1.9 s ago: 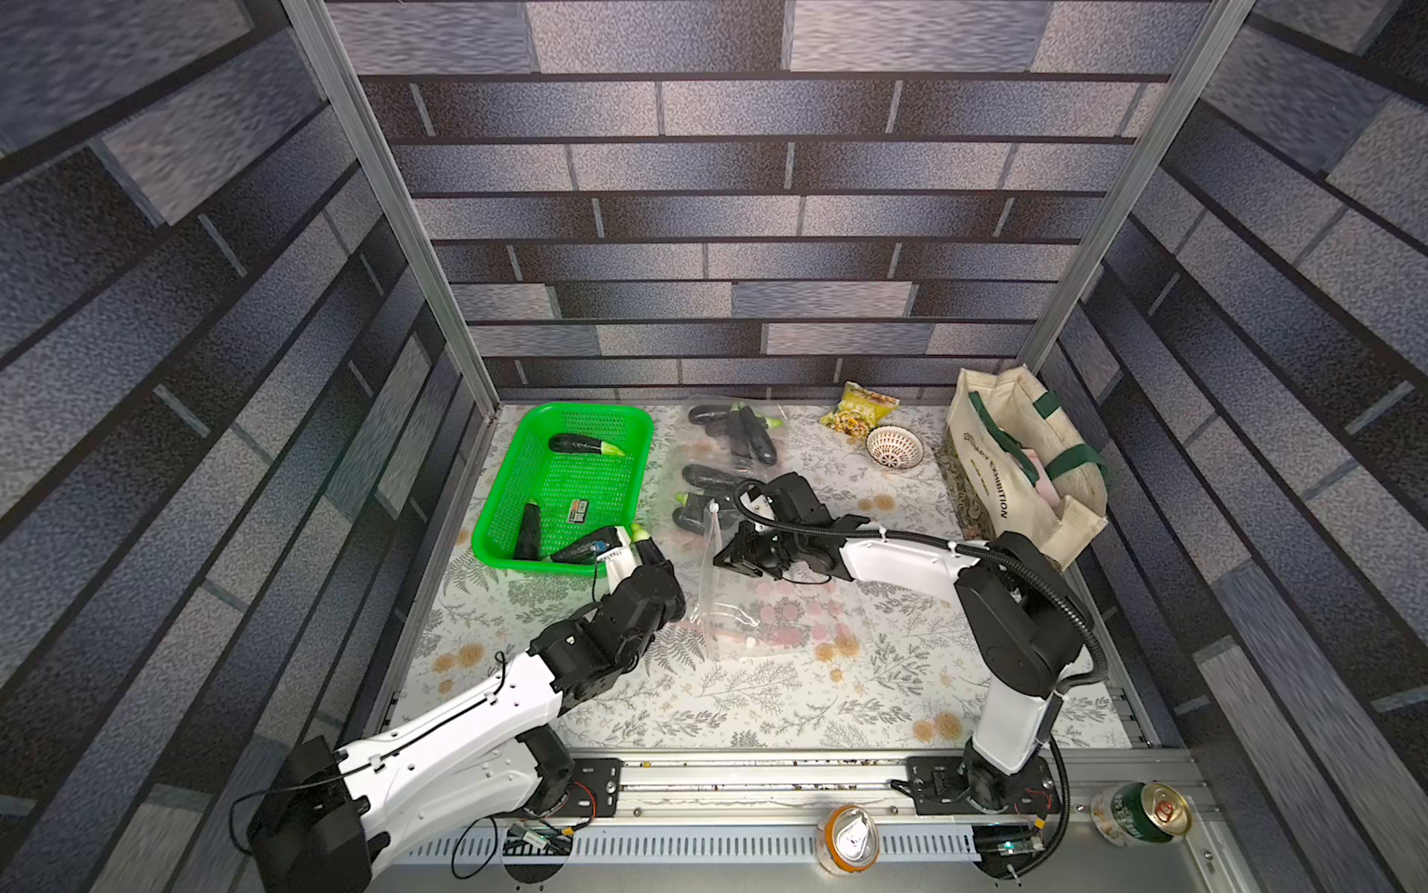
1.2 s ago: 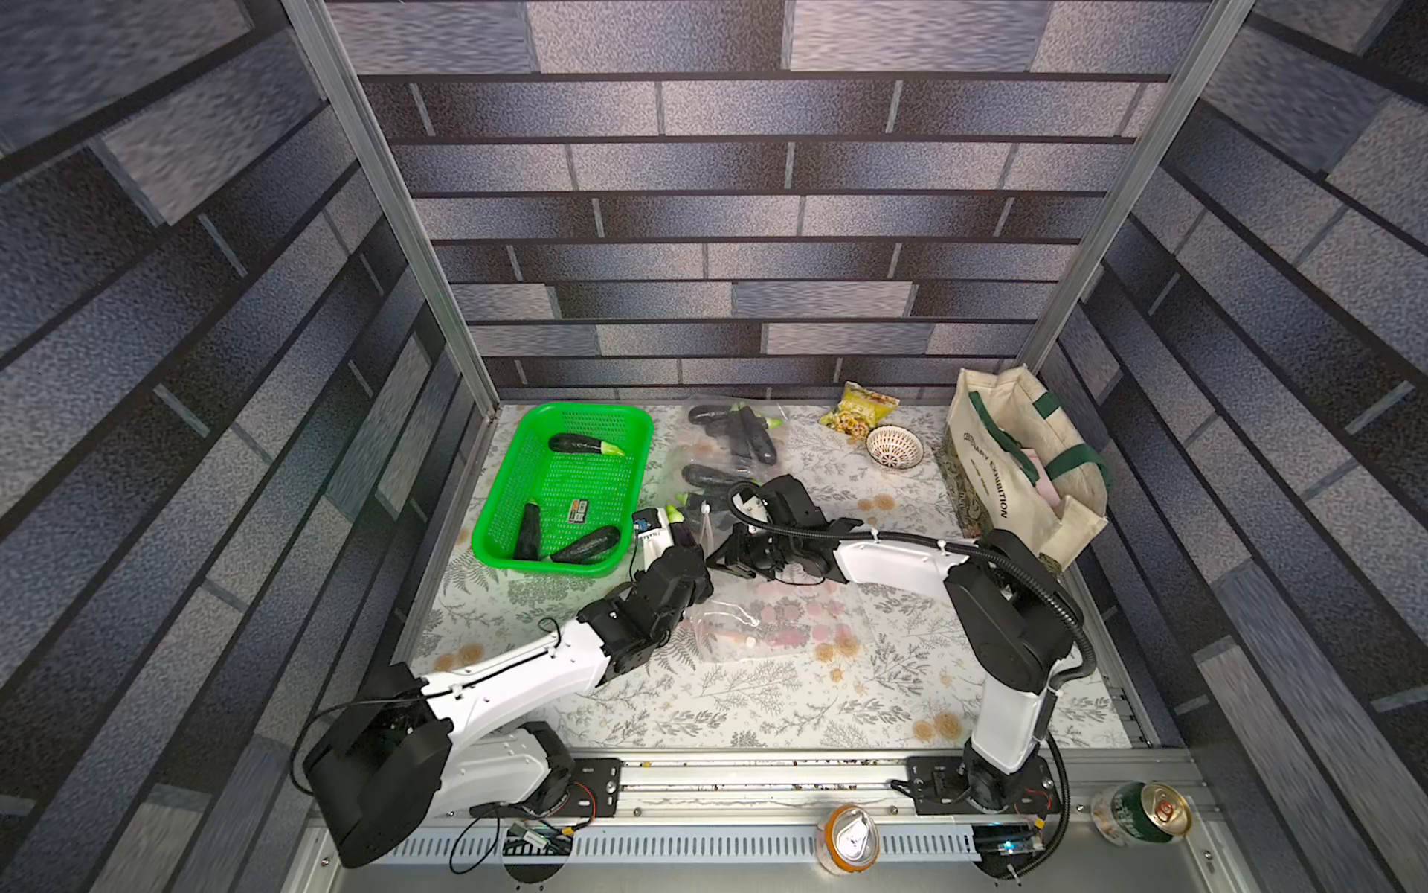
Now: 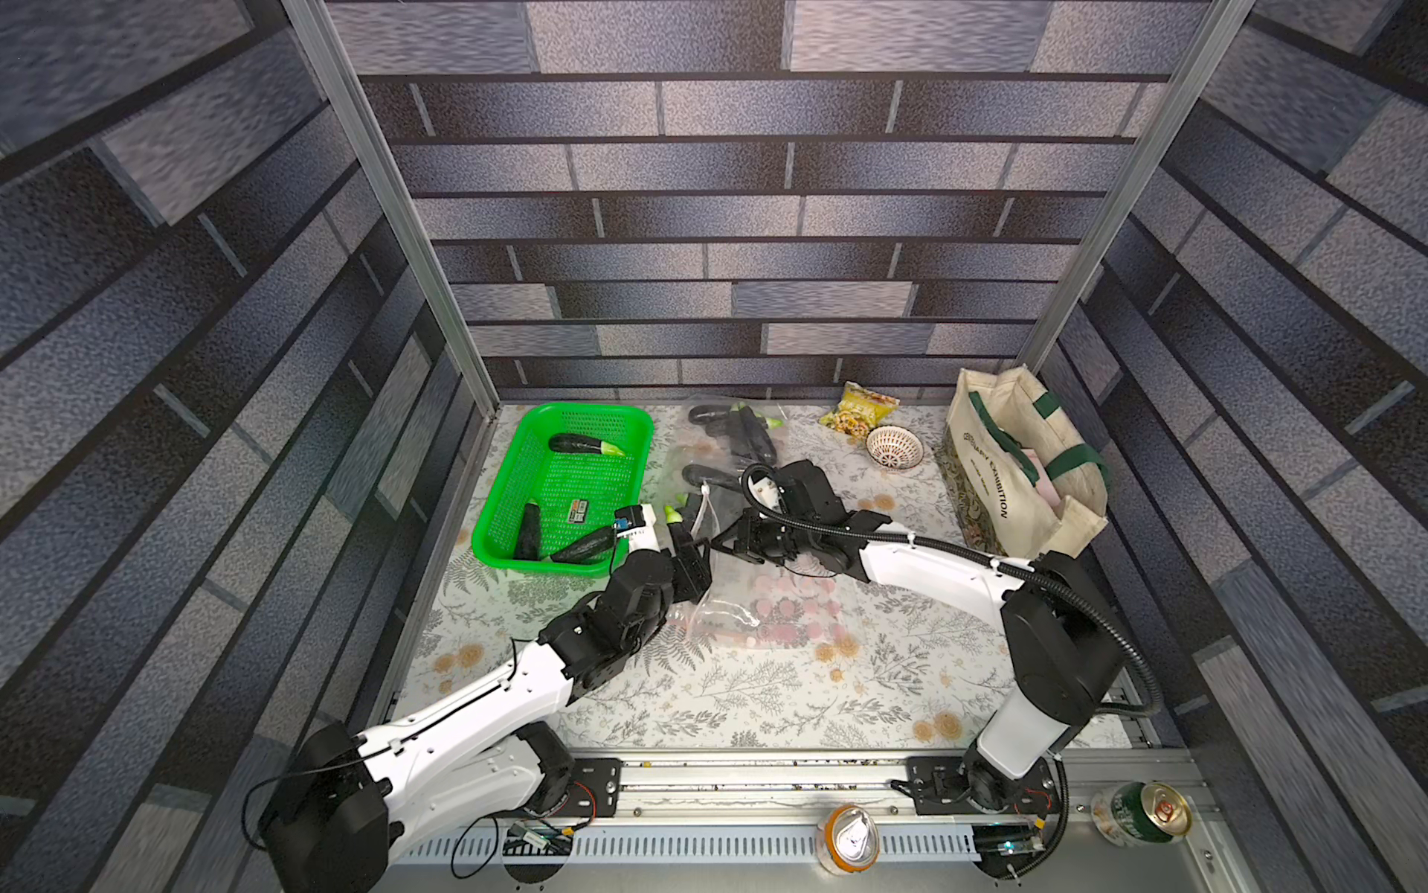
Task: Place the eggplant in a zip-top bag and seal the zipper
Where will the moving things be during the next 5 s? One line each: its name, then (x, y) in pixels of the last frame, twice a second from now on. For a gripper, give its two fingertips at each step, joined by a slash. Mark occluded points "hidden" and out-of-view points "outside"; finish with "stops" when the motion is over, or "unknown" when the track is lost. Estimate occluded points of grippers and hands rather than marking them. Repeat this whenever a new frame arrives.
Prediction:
clear zip-top bag: (763, 569) (763, 568) (763, 566) (762, 562) (750, 556) (743, 526) (754, 487) (799, 501) (797, 540) (776, 551) (772, 547)
dark eggplant: (685, 542) (694, 544) (699, 553) (702, 555) (697, 544) (725, 504) (737, 477) (795, 511) (806, 562) (781, 579) (775, 577)
robot's left gripper: (671, 553)/(707, 543) (689, 564)/(704, 560) (691, 560)/(720, 552) (665, 570)/(693, 558) (685, 580)/(688, 578) (688, 507)/(690, 507) (710, 475)/(712, 475) (749, 494)/(750, 493) (734, 560)/(735, 559) (736, 554)/(737, 553) (747, 550)/(749, 549)
robot's right gripper: (711, 545)/(712, 545) (711, 542)/(712, 543) (719, 539)/(720, 539) (722, 538)/(723, 538) (723, 535)/(723, 535) (774, 489)/(775, 489) (789, 484)/(790, 484) (849, 448)/(850, 448) (819, 530)/(820, 530) (777, 542)/(790, 543) (773, 545)/(786, 547)

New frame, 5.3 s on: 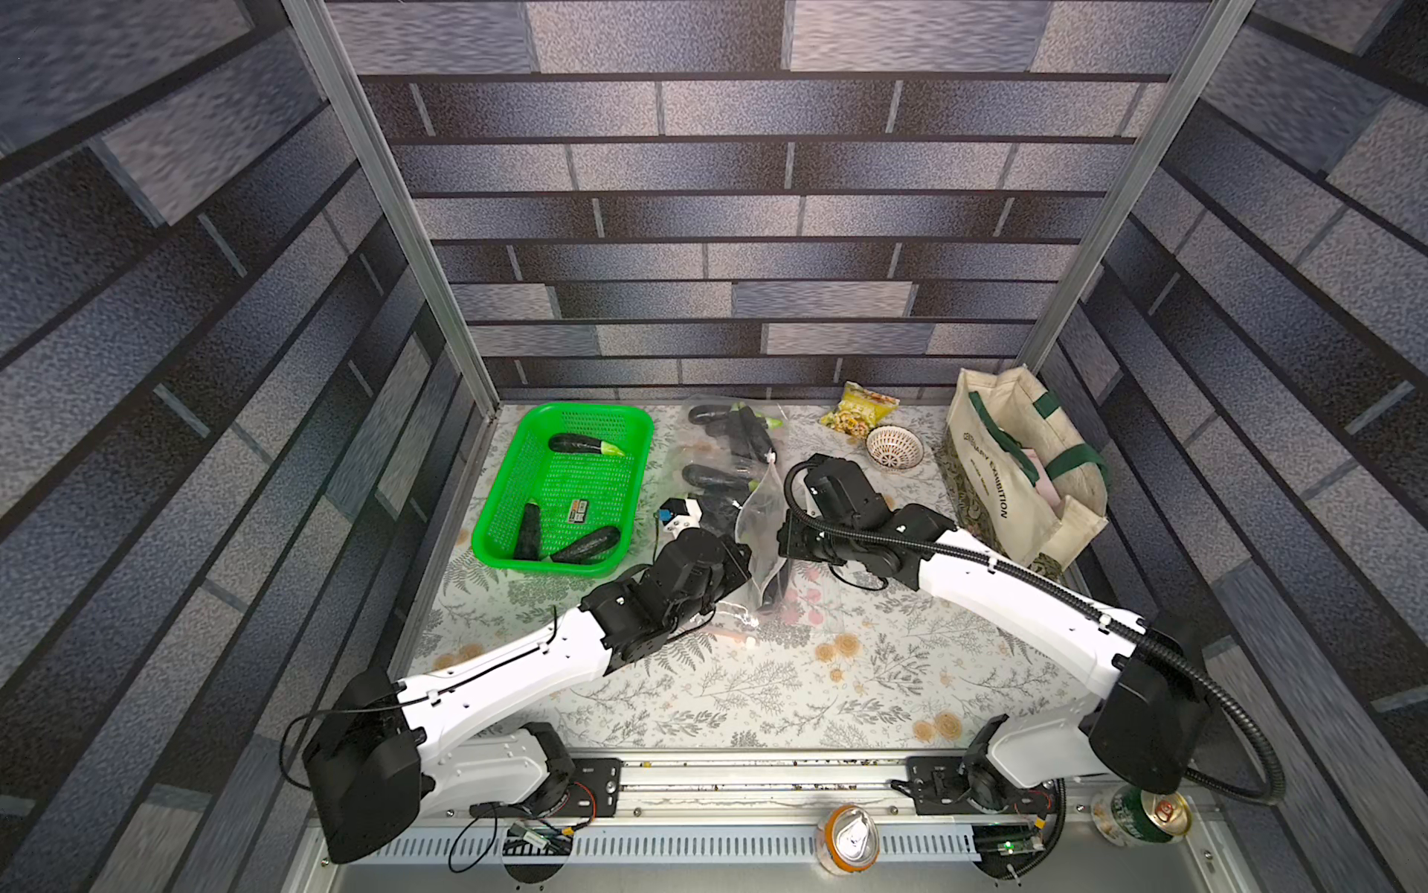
clear zip-top bag: (772, 547) (808, 544) (821, 556) (817, 569) (817, 569) (817, 569) (817, 569) (809, 568) (789, 564) (777, 559) (774, 558)
dark eggplant: (776, 578) (834, 557) (856, 560) (850, 576) (849, 576) (848, 576) (848, 576) (839, 577) (817, 579) (803, 580) (803, 580)
dark eggplant: (529, 531) (529, 531) (529, 531) (529, 531) hidden (530, 530) (542, 527) (574, 500) (651, 477) (741, 526) (764, 569)
robot's left gripper: (746, 551)/(748, 550) (733, 556)/(738, 553) (718, 589)/(743, 576) (598, 539)/(631, 512) (515, 554)/(551, 532) (509, 536)/(543, 520) (539, 519)/(556, 513) (544, 470)/(562, 465) (669, 477)/(686, 474) (731, 495)/(754, 495) (677, 490)/(717, 483)
robot's right gripper: (777, 536)/(779, 536) (825, 495)/(826, 495) (812, 557)/(813, 557) (795, 551)/(796, 551) (790, 551)/(792, 551) (789, 553)/(790, 553) (789, 553)/(790, 553) (785, 549)/(786, 549) (766, 543)/(767, 543) (759, 532)/(760, 532) (761, 530)/(762, 530)

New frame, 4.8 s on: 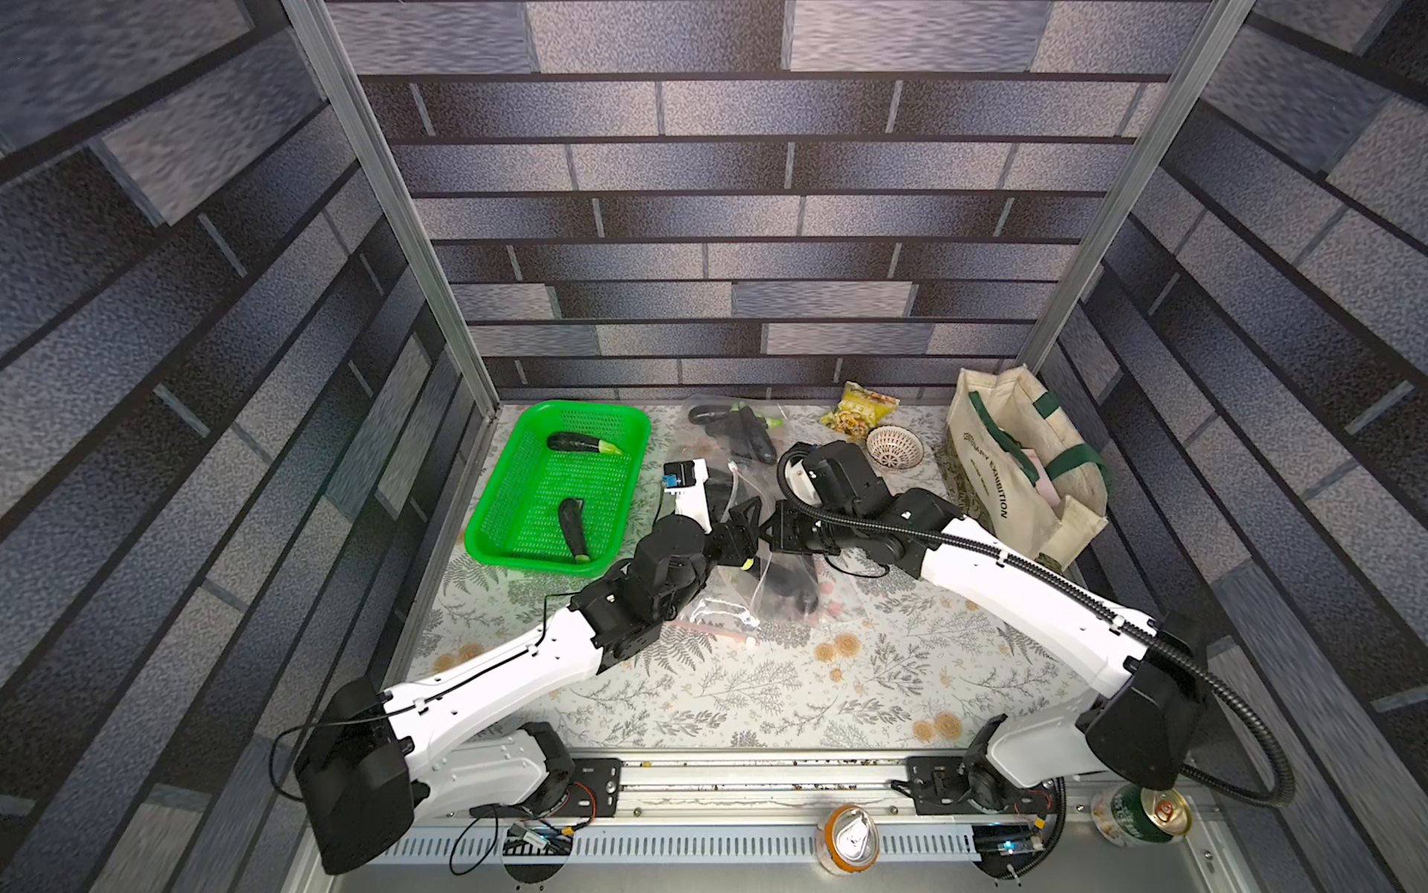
dark eggplant: (573, 529) (573, 529) (573, 529) (573, 530) (595, 533) (703, 532) (763, 556) (783, 582) (787, 587) stops
robot's left gripper: (721, 502)/(759, 502) (552, 499)/(588, 476) (538, 529)/(571, 508) (550, 518)/(577, 504) (559, 507)/(579, 499) (666, 462)/(687, 458) (728, 480)/(750, 479) (721, 487)/(761, 487) (578, 455)/(612, 427) (546, 478)/(562, 444) (549, 458)/(562, 426)

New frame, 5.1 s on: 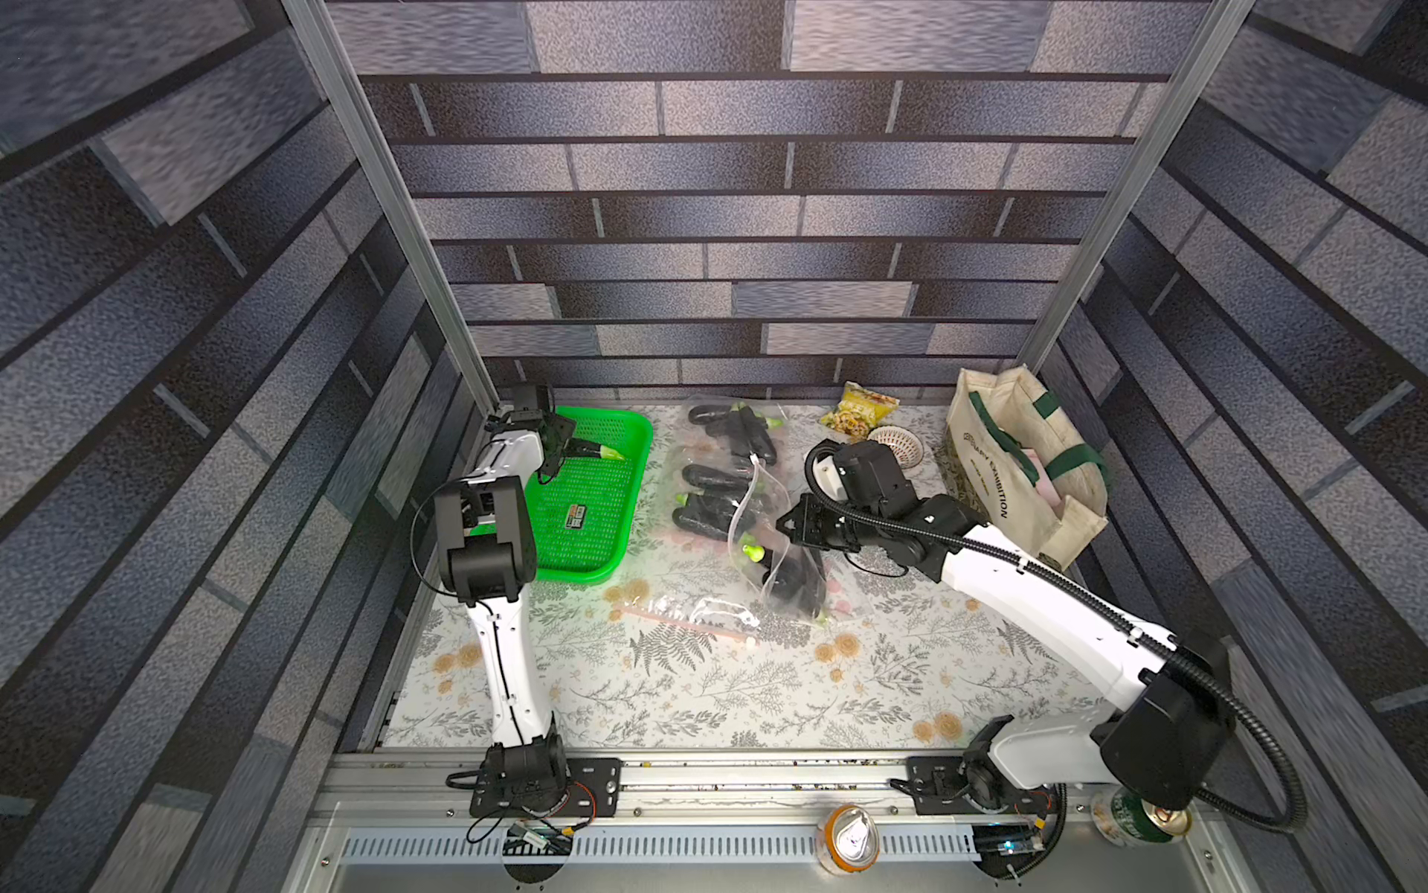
clear zip-top bag: (783, 551) (785, 551) (790, 551) (791, 551) (792, 551) (790, 550) (789, 548) (788, 546) (786, 479) (785, 495) (798, 506)
dark eggplant: (812, 580) (814, 580) (819, 580) (819, 580) (818, 580) (817, 579) (813, 577) (810, 576) (788, 512) (776, 532) (799, 539)
dark eggplant: (781, 576) (783, 574) (788, 572) (789, 570) (789, 569) (786, 569) (784, 568) (783, 567) (768, 524) (763, 552) (790, 550)
dark eggplant: (797, 587) (801, 587) (806, 587) (806, 587) (805, 587) (804, 585) (799, 585) (797, 585) (768, 538) (762, 563) (795, 565)
dark eggplant: (587, 449) (593, 453) (591, 453) (685, 479) (747, 509) (760, 528) (769, 549) (772, 558) (760, 521) (756, 548) (781, 547)
robot's left gripper: (552, 460)/(564, 428) (561, 460)/(568, 440) (552, 450)/(560, 432) (637, 435)/(652, 420) (712, 461)/(732, 453) (722, 482)/(758, 472) (706, 493)/(739, 484) (726, 530)/(744, 524) (761, 456)/(763, 455) (764, 479)/(766, 479) (760, 483)/(764, 482)
robot's right gripper: (779, 523)/(780, 523) (785, 524)/(786, 524) (788, 524)/(789, 524) (785, 522)/(785, 522) (786, 520)/(787, 520) (787, 518)/(788, 518) (788, 516)/(789, 516) (789, 515)/(790, 515) (809, 468)/(810, 468) (818, 493)/(819, 493) (819, 489)/(820, 489)

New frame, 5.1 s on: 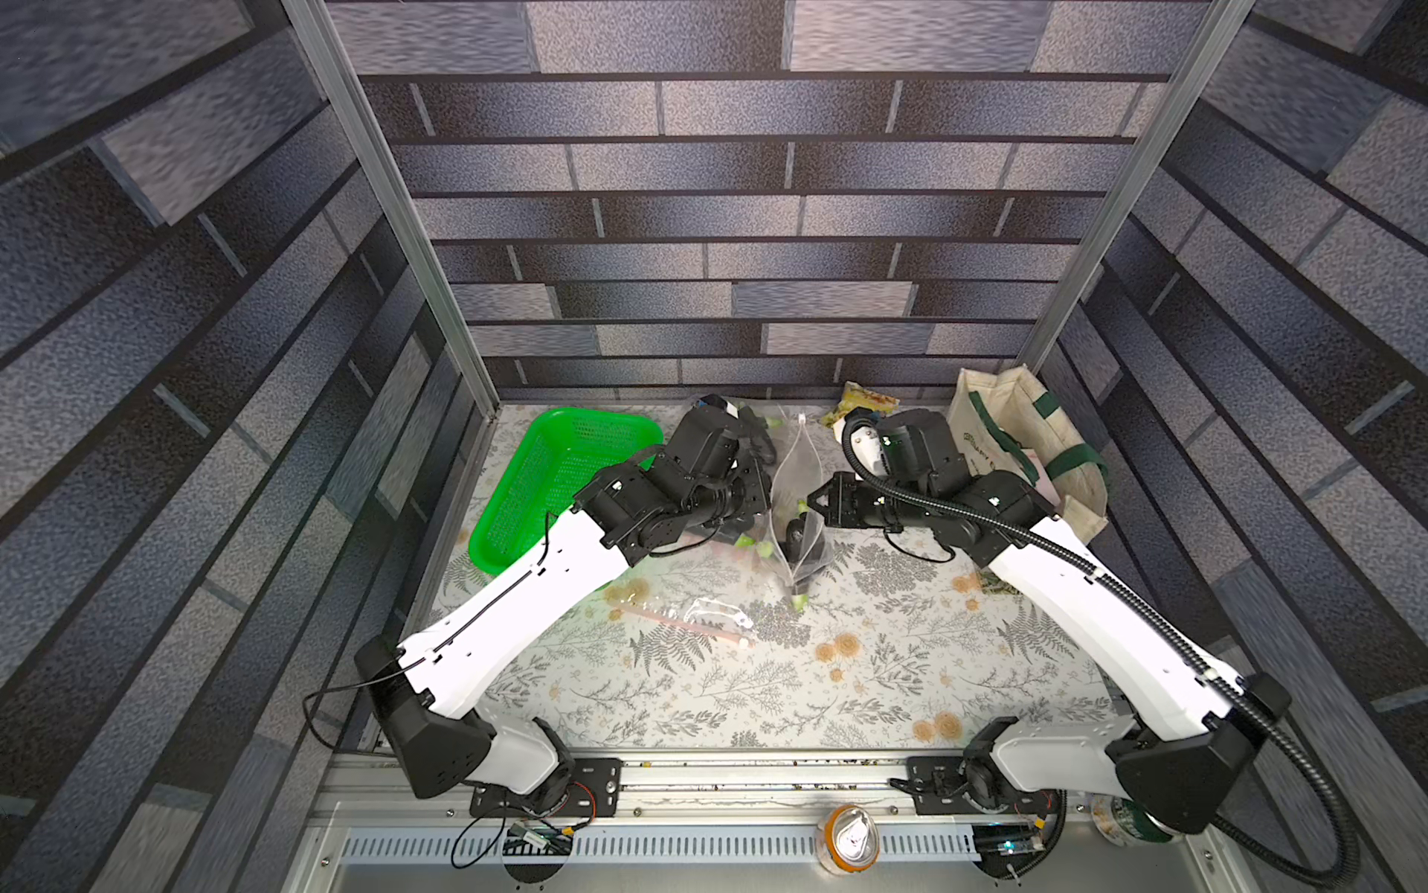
clear zip-top bag: (801, 507) (819, 491) (821, 572) (794, 583) (780, 580) (776, 579) (781, 584) (781, 589) (781, 594) (772, 604) (770, 603)
dark eggplant: (806, 538) (814, 509) (828, 580) (799, 589) (781, 593) (795, 585) (807, 597) (805, 601) (803, 605) (795, 615) (791, 615)
dark eggplant: (797, 547) (808, 516) (799, 585) (763, 601) (740, 605) (751, 606) (765, 621) (764, 624) (763, 627) (756, 636) (753, 635)
dark eggplant: (803, 563) (817, 531) (817, 603) (794, 612) (780, 618) (796, 611) (810, 620) (810, 625) (810, 631) (801, 640) (797, 640)
dark eggplant: (788, 545) (803, 525) (772, 587) (741, 598) (719, 605) (732, 610) (749, 632) (747, 635) (745, 638) (738, 651) (735, 650)
robot's left gripper: (756, 485)/(769, 482) (690, 443)/(739, 444) (727, 503)/(758, 553) (771, 545)/(772, 547) (762, 539)/(763, 541) (773, 539)/(774, 540) (745, 537)/(757, 556) (712, 576)/(715, 580) (732, 549)/(752, 582) (767, 525)/(781, 557) (752, 531)/(762, 559)
robot's right gripper: (811, 498)/(812, 498) (841, 472)/(842, 472) (848, 526)/(848, 525) (845, 544)/(843, 519) (830, 560)/(838, 486) (782, 553)/(787, 490) (801, 523)/(801, 521) (811, 518)/(811, 516) (802, 537)/(802, 535) (788, 551)/(788, 549) (786, 550)/(786, 548)

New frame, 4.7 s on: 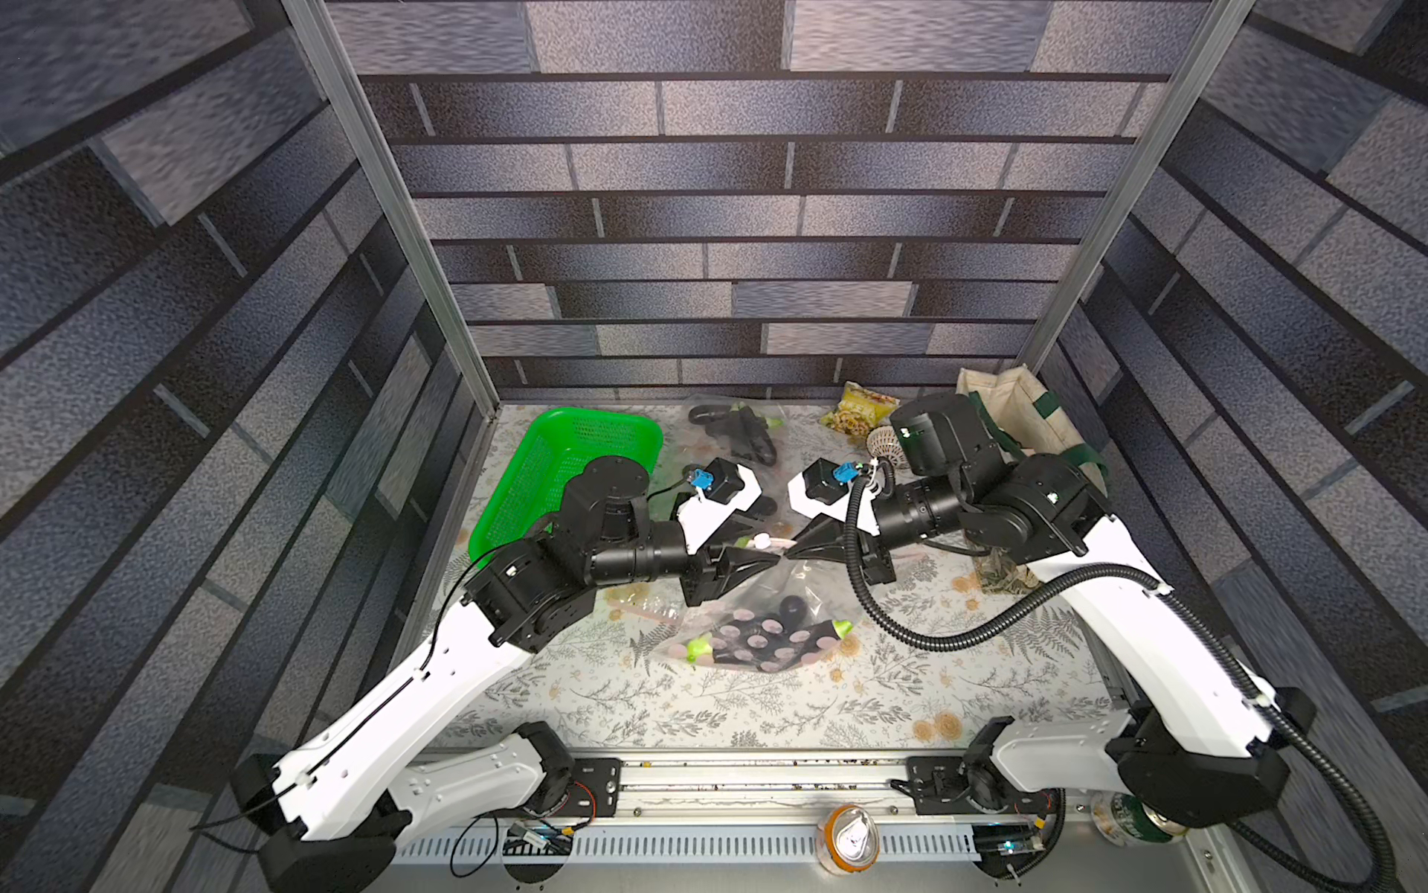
clear zip-top bag: (770, 603) (770, 603) (772, 602) (774, 602) (774, 605) (767, 602) (726, 584) (696, 572) (703, 569) (710, 568) (721, 539)
dark eggplant: (792, 614) (791, 615) (784, 617) (779, 619) (782, 620) (773, 616) (734, 602) (705, 592) (716, 580) (730, 584) (740, 551)
dark eggplant: (754, 634) (753, 635) (746, 634) (739, 633) (742, 638) (735, 635) (693, 623) (658, 607) (678, 607) (691, 609) (709, 565)
dark eggplant: (799, 638) (796, 641) (788, 644) (781, 648) (784, 650) (776, 645) (738, 629) (705, 618) (725, 605) (739, 609) (750, 569)
dark eggplant: (736, 650) (734, 650) (726, 644) (720, 641) (722, 647) (715, 644) (674, 637) (638, 625) (658, 625) (671, 623) (693, 575)
robot's left gripper: (764, 528)/(777, 560) (756, 535)/(764, 557) (761, 550)/(762, 551) (762, 550)/(762, 552) (763, 551)/(764, 553) (760, 546)/(761, 548) (714, 526)/(715, 528) (668, 505)/(670, 507) (696, 506)/(698, 507) (709, 508)/(711, 511) (614, 456)/(658, 473)
robot's right gripper: (788, 552)/(788, 550) (786, 550)/(786, 548) (779, 558)/(775, 520) (762, 547)/(758, 517) (758, 548)/(755, 524) (758, 538)/(758, 532) (794, 533)/(794, 528) (829, 539)/(830, 534) (798, 526)/(805, 474) (752, 535)/(751, 516) (760, 429)/(760, 428)

